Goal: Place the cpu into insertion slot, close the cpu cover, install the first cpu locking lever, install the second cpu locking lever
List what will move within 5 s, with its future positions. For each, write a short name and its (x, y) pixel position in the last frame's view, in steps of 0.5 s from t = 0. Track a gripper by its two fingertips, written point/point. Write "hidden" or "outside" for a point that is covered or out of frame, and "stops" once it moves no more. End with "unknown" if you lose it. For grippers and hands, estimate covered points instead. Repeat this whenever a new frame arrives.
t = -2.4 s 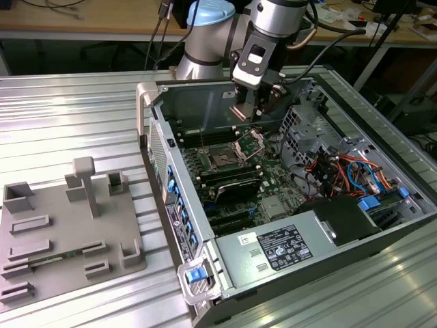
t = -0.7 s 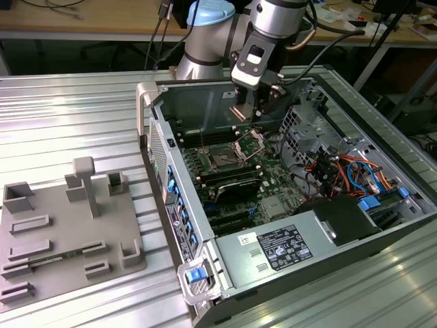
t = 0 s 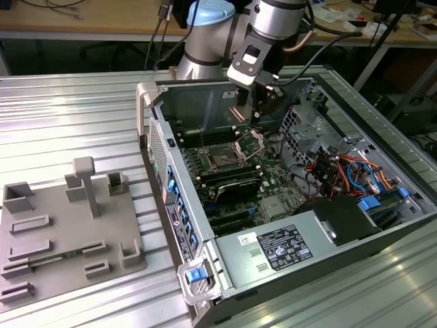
square silver CPU: (242, 113) (239, 114) (236, 117) (233, 120) (231, 123) (230, 125) (228, 128) (226, 130) (225, 133) (224, 136) (223, 139)
gripper: (254, 119)/(242, 105) (251, 120)/(240, 106) (249, 123)/(238, 108) (245, 126)/(235, 111) (244, 130)/(235, 115) (241, 131)/(232, 116) (239, 134)/(231, 119) (237, 136)/(229, 121) (236, 138)/(227, 124) (235, 141)/(226, 127) (234, 144)/(225, 129)

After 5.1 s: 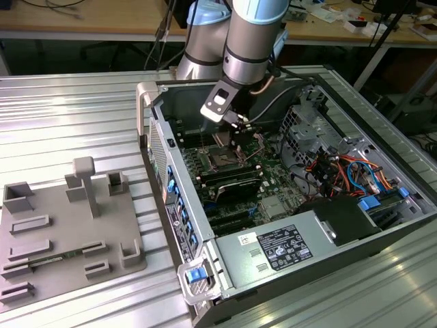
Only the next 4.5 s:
square silver CPU: (223, 139) (222, 143) (222, 146) (221, 150) (221, 151) (221, 152) stops
gripper: (234, 144)/(225, 130) (233, 147)/(224, 133) (232, 150)/(224, 136) (231, 154)/(223, 140) (231, 155)/(223, 141) (231, 157)/(223, 143) stops

